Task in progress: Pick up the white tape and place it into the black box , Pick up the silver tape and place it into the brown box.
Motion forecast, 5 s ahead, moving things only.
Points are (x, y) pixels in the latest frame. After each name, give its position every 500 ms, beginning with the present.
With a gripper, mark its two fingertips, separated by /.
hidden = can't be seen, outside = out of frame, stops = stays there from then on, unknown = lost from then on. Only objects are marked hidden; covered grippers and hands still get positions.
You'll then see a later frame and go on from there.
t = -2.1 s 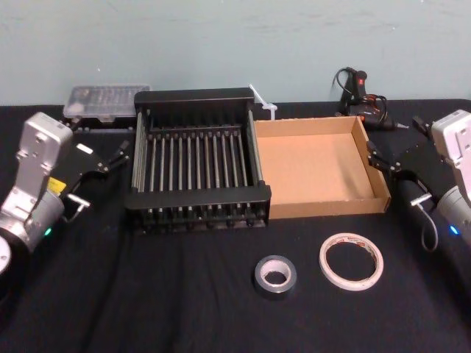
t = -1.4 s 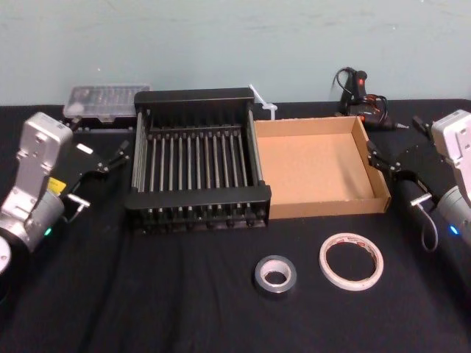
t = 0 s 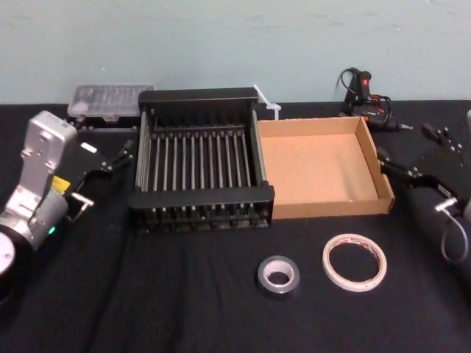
robot's right gripper: (379, 149)/(422, 128) (387, 198)/(426, 176) (373, 238)/(408, 216) (361, 246)/(395, 224) (356, 246)/(390, 225) (354, 249)/(387, 227) (353, 251)/(385, 229) (353, 252)/(385, 230) (353, 252)/(385, 230) (353, 251)/(385, 230) (358, 247)/(378, 234)

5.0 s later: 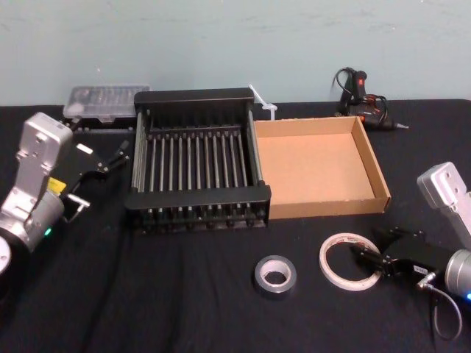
white tape roll: (352, 262) (354, 261) (355, 252) (351, 234) (328, 184) (295, 164) (259, 152) (229, 146) (225, 167) (224, 176) (225, 182)
robot's right gripper: (358, 247)/(378, 234) (369, 242)/(373, 240) (369, 242)/(373, 239) (368, 215)/(372, 212) (344, 163)/(348, 161) (301, 131)/(305, 129) (264, 124)/(268, 121) (244, 123)/(247, 120) (243, 125)/(250, 119) (235, 130)/(257, 113) (231, 133)/(263, 110)

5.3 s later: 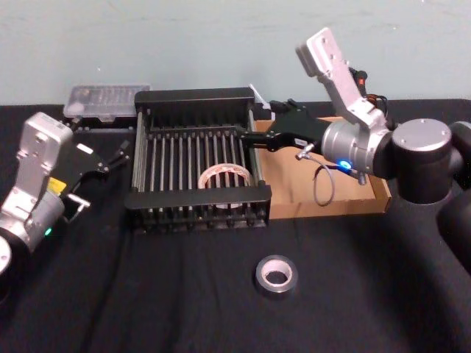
silver tape roll: (275, 277) (275, 277) (275, 277) (275, 277) (275, 277) (275, 277) (275, 277) (278, 277) (280, 274) (284, 268) (292, 252)
robot's right gripper: (242, 129)/(274, 107) (276, 145)/(309, 121) (298, 199)/(328, 172) (286, 251)/(312, 219) (276, 264)/(301, 232) (274, 268)/(299, 236) (273, 269)/(298, 237) (273, 269)/(298, 238) (276, 265)/(294, 241) (283, 257)/(290, 248) (285, 255)/(289, 250)

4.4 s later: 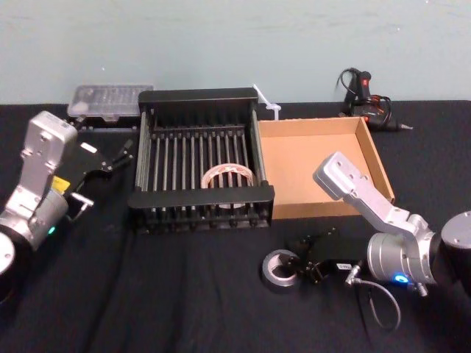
silver tape roll: (282, 271) (291, 255) (299, 239) (313, 207) (329, 166) (329, 170) (329, 174) stops
robot's right gripper: (281, 258)/(290, 247) (285, 255)/(289, 250) (291, 246)/(295, 241) (320, 187)/(325, 183) (340, 147)/(346, 144) (344, 142)/(350, 139) (340, 143)/(351, 138) (330, 147)/(359, 135) (326, 149)/(363, 134) (342, 126)/(385, 110) (349, 149)/(392, 134)

